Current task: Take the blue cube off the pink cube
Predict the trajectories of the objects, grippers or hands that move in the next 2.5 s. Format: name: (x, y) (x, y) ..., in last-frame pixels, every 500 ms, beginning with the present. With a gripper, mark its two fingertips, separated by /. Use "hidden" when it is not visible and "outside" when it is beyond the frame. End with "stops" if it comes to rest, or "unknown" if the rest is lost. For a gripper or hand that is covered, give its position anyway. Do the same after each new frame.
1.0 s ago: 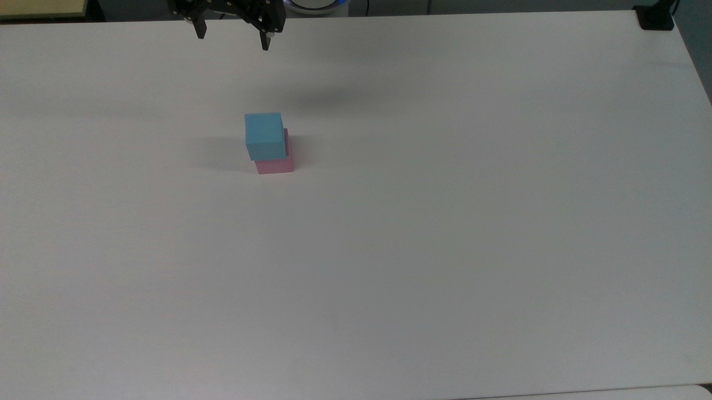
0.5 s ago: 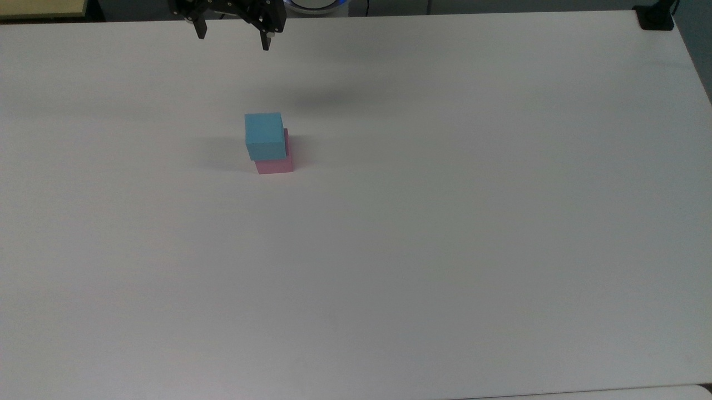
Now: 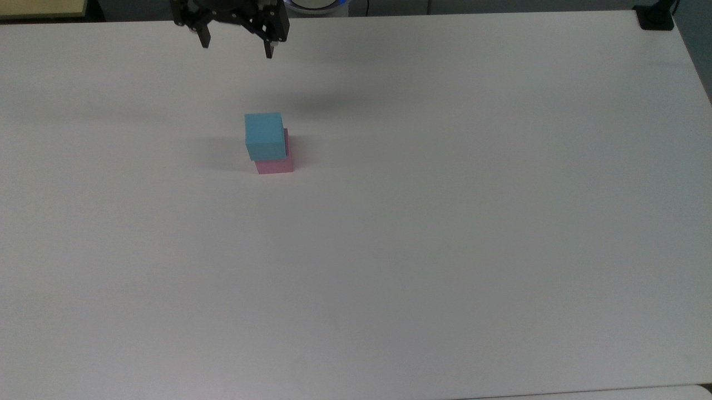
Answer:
blue cube: (265, 136) (265, 136) (269, 136) (290, 136) (361, 157) (404, 187)
robot gripper: (206, 48)/(269, 58) (216, 115)/(276, 120) (245, 143)/(289, 143) (270, 146)/(311, 145) (340, 166)/(382, 163) (384, 196)/(424, 191)

